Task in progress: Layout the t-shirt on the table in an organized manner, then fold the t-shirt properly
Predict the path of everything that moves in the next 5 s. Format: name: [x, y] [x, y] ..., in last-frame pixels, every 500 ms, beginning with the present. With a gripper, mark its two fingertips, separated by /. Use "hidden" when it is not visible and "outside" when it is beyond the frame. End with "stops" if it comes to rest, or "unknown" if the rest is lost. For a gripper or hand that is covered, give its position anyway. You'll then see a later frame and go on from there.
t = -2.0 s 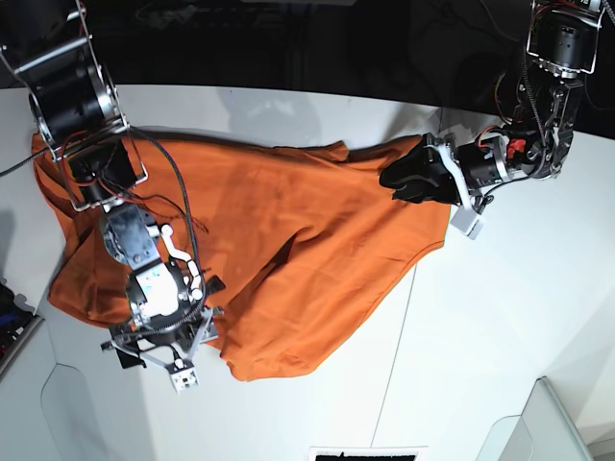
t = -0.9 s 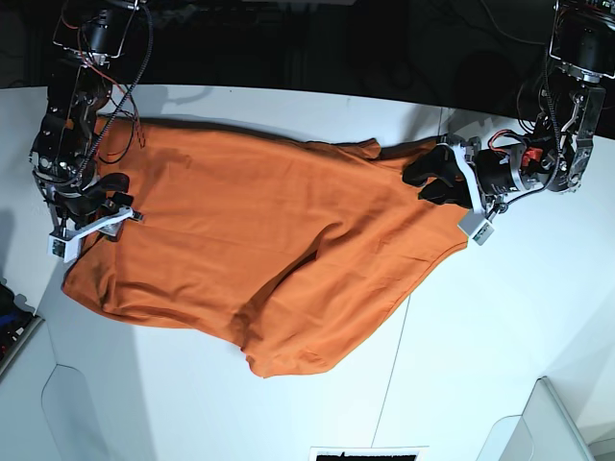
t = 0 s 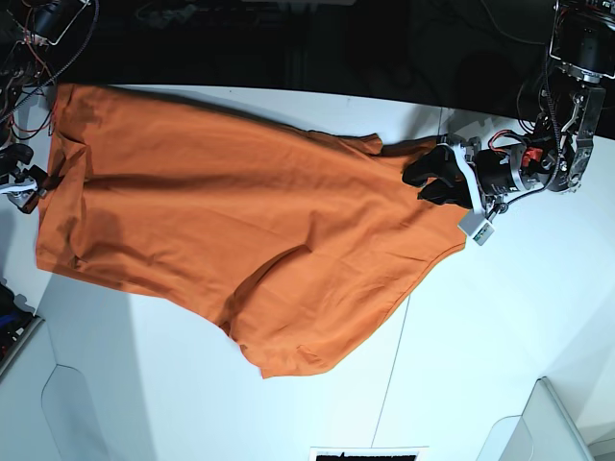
orange t-shirt: [244, 218] [244, 218] [244, 219] [214, 235] [221, 239] [229, 243] [224, 241] [227, 213] [229, 213] [229, 213] [234, 219]
robot's left gripper: [420, 194]/[400, 175] [425, 206]/[407, 179] [417, 169]/[415, 167] [387, 259]/[386, 258] [353, 284]/[352, 283] [220, 148]/[219, 146] [286, 190]/[284, 189] [323, 265]/[321, 265] [330, 308]/[329, 308] [274, 136]/[273, 135] [315, 179]/[314, 178]
robot's right gripper: [24, 217]/[1, 196] [43, 262]/[42, 262] [114, 269]/[114, 269] [100, 233]/[100, 233] [129, 335]/[128, 335] [231, 325]/[231, 325] [181, 314]/[181, 314] [165, 275]/[165, 275] [145, 286]/[145, 286] [174, 337]/[174, 338] [143, 308]/[143, 308]

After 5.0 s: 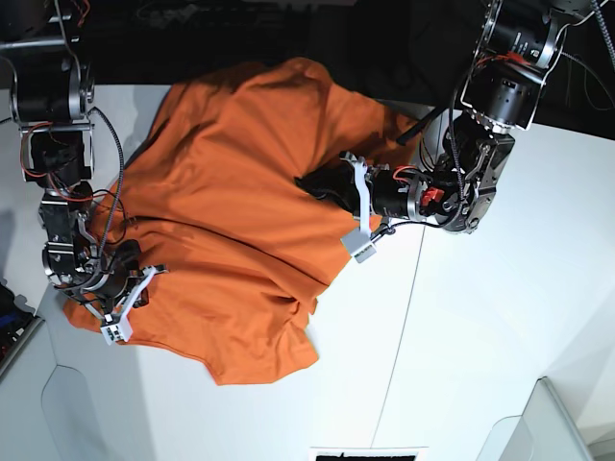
orange t-shirt: [234, 219] [281, 243] [296, 247] [290, 246] [274, 243] [276, 247] [275, 247] stops
robot's left gripper: [315, 179]/[314, 178] [377, 273]/[375, 272] [403, 296]/[402, 295] [410, 242]/[409, 241] [422, 273]/[421, 272] [425, 307]/[416, 301] [483, 237]/[471, 226] [526, 161]/[507, 152] [498, 142]/[477, 135] [475, 145]/[453, 135] [457, 127]/[455, 126]
robot's right gripper: [143, 308]/[143, 308] [137, 271]/[137, 271] [151, 303]/[151, 303] [138, 292]/[138, 292] [97, 275]/[97, 275] [63, 286]/[63, 286] [46, 208]/[46, 208] [66, 143]/[47, 141] [75, 133]/[55, 130] [115, 146]/[95, 143] [100, 138]/[100, 138]

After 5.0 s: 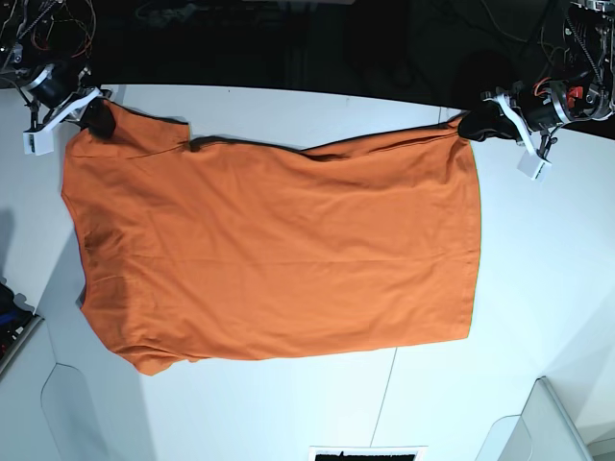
orange t-shirt: [271, 244] [273, 258] [273, 265] [272, 268] [272, 269] [271, 269] [255, 214] [256, 204] stops
robot's left gripper: [457, 127]/[455, 126] [482, 183]/[480, 182] [467, 233]/[465, 232] [506, 240]/[494, 237] [484, 204]/[465, 205] [430, 200]/[428, 200] [444, 145]/[443, 144] [457, 141]/[437, 126] [509, 232]/[485, 215] [502, 297]/[477, 294] [444, 302]/[418, 302]
robot's right gripper: [100, 138]/[100, 138] [68, 200]/[67, 200] [98, 259]/[97, 259] [56, 234]/[42, 228] [69, 213]/[51, 199] [106, 226]/[105, 225] [71, 162]/[70, 162] [57, 158]/[41, 151] outside [49, 267]/[33, 256] [80, 276]/[63, 268]

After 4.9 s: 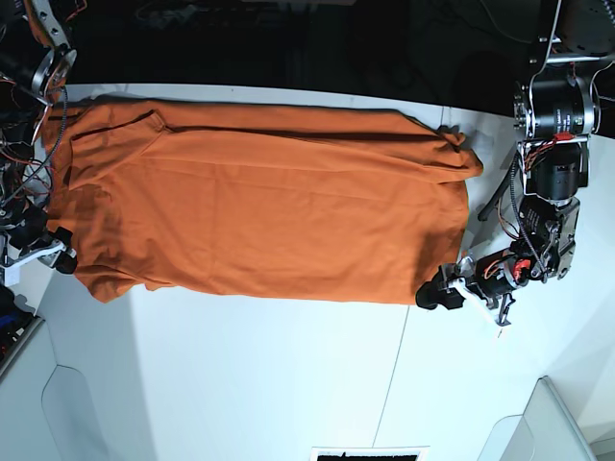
orange t-shirt: [257, 202] [261, 194] [269, 171] [258, 150] [258, 150] [258, 150] [253, 165] [246, 185] [240, 205] [237, 206] [234, 208]
robot's left gripper: [444, 302]/[418, 303] [423, 287]/[421, 287] [460, 245]/[459, 244] [460, 192]/[445, 179] [504, 198]/[492, 189] [458, 167]/[441, 149] [418, 179]/[398, 162] [410, 256]/[390, 242] [493, 268]/[468, 263] [443, 225]/[417, 226] [435, 273]/[406, 277]
robot's right gripper: [70, 273]/[54, 264] [89, 279]/[88, 278] [69, 244]/[67, 244] [73, 210]/[48, 210] [69, 242]/[69, 242] [101, 203]/[101, 203] [99, 189]/[99, 189] [89, 226]/[89, 226] [90, 221]/[90, 221] [91, 220]/[91, 220] [93, 216]/[93, 216]

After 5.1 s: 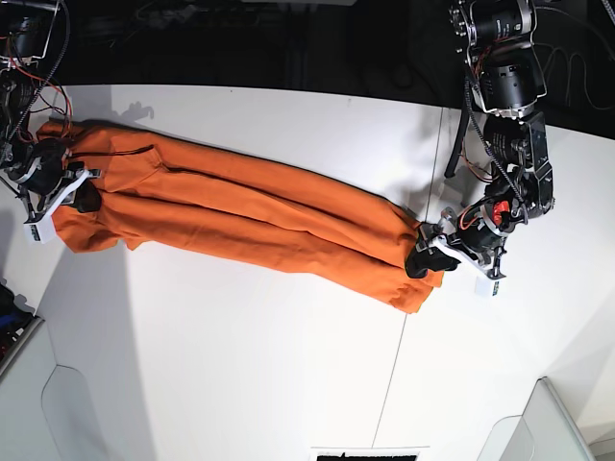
orange t-shirt: [234, 208] [225, 206] [217, 204] [208, 201] [203, 199] [203, 199] [205, 199] [221, 209] [237, 219] [242, 219] [244, 218]
robot's left gripper: [436, 277]/[407, 281] [416, 282]/[409, 282] [387, 321]/[383, 319] [234, 241]/[228, 235] [213, 232]/[191, 206] [188, 220]/[170, 187] [328, 266]/[304, 248] [371, 210]/[349, 197] [323, 199]/[301, 185] [327, 199]/[304, 185] [316, 226]/[310, 220]
robot's right gripper: [94, 216]/[94, 216] [94, 216]/[94, 216] [95, 216]/[95, 216] [112, 218]/[112, 218] [74, 245]/[56, 241] [52, 216]/[28, 205] [98, 212]/[75, 206] [57, 227]/[55, 226] [186, 271]/[183, 271] [306, 237]/[280, 250] [206, 321]/[206, 321]

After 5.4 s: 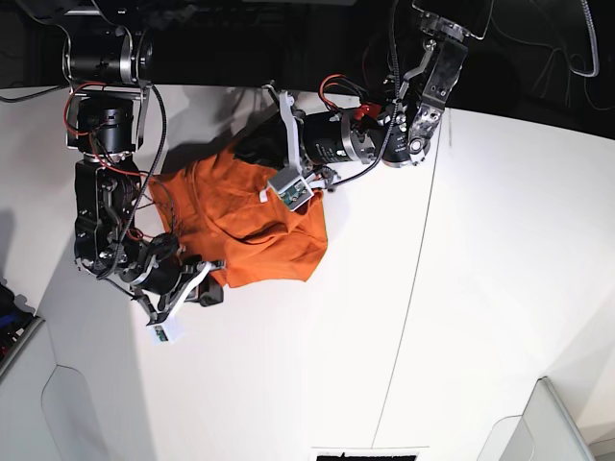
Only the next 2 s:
orange t-shirt: [246, 216] [259, 223] [272, 229] [278, 231] [278, 231]
robot's left gripper: [237, 155]/[233, 149] [313, 255]/[309, 251] [354, 272]/[349, 267] [407, 76]/[403, 70] outside
robot's right gripper: [216, 307]/[216, 307] [225, 220]/[225, 220] [175, 235]/[175, 235] [156, 99]/[156, 99] outside

